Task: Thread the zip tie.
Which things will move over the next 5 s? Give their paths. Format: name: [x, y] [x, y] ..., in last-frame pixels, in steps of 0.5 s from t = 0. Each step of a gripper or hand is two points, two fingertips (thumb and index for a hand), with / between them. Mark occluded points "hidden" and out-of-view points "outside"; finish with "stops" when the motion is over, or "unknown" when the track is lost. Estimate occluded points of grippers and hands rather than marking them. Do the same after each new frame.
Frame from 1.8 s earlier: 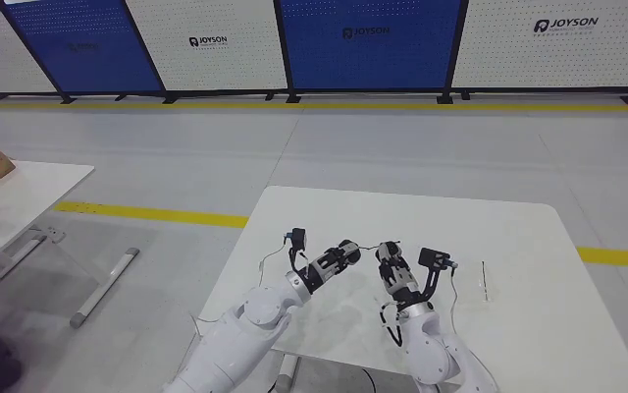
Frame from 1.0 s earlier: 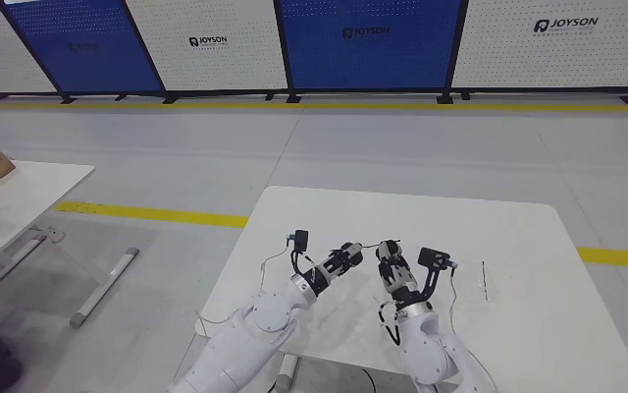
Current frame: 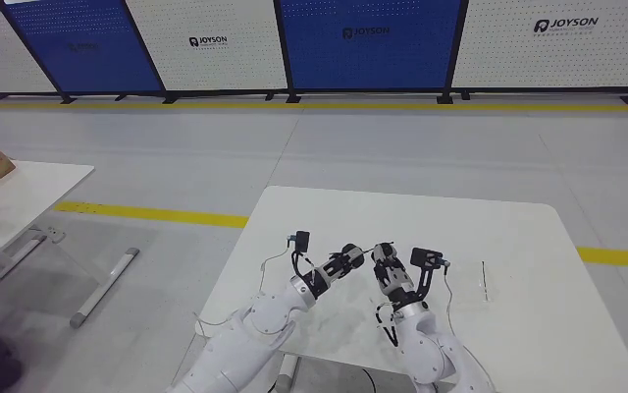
black zip tie: [375, 249] [374, 250] [378, 248] [380, 247] [381, 246] [379, 244] [377, 236] [377, 236] [377, 237] [382, 244] [383, 250]
robot's right gripper: [375, 245]/[375, 245] [373, 247]/[373, 247] [376, 245]/[376, 245] [380, 243]/[380, 244] [380, 243]/[380, 243] [378, 243]/[379, 244] [371, 251]/[405, 258] [376, 254]/[415, 261] [372, 256]/[414, 259] [376, 252]/[408, 255] [385, 247]/[385, 247]

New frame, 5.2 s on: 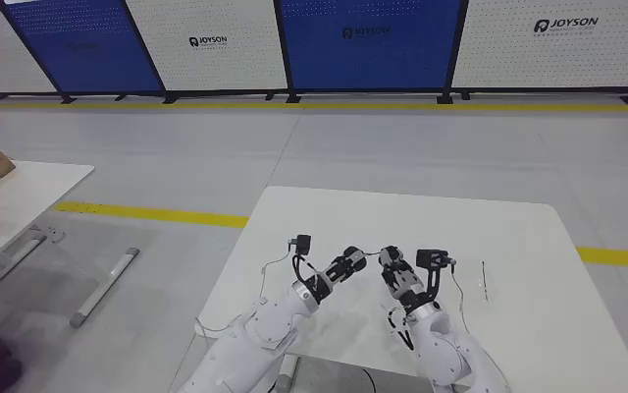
black zip tie: [359, 255] [358, 253] [347, 246] [347, 248] [347, 248] [351, 249] [354, 252] stops
black zip tie: [383, 253] [381, 252] [376, 238] [378, 239] [377, 239] [380, 242] [383, 246] [385, 247] [387, 251] [381, 255] [380, 254]
robot's right gripper: [381, 249]/[381, 249] [374, 250]/[384, 250] [375, 261]/[412, 264] [376, 262]/[420, 262] [372, 262]/[417, 259] [374, 257]/[406, 254] [370, 256]/[394, 253] [367, 256]/[391, 252] [366, 256]/[386, 253] [371, 255]/[374, 254] [371, 258]/[371, 258]

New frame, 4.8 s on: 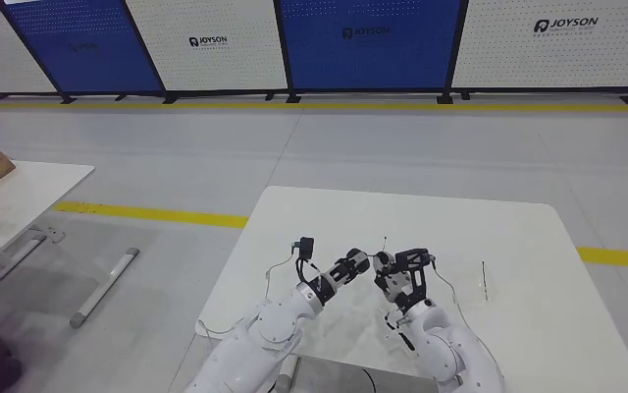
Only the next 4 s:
black zip tie: [358, 256] [356, 253] [351, 249] [347, 246] [348, 245] [346, 244] [347, 245] [333, 239] [333, 239]
black zip tie: [382, 254] [378, 253] [371, 255] [373, 264] [356, 248] [354, 247] [355, 247] [341, 241] [341, 241]
robot's left gripper: [366, 252]/[366, 252] [365, 249]/[366, 249] [362, 243]/[362, 243] [358, 239]/[358, 239] [355, 237]/[355, 237] [352, 237]/[352, 236] [353, 237]/[353, 237] [337, 232]/[337, 231] [337, 232]/[337, 231]
robot's right gripper: [373, 256]/[373, 256] [370, 259]/[370, 259] [368, 265]/[368, 265] [369, 268]/[369, 268] [373, 262]/[391, 258] [451, 256]/[467, 265] [488, 256]/[491, 272] [533, 254]/[525, 272] [533, 254]/[525, 272]

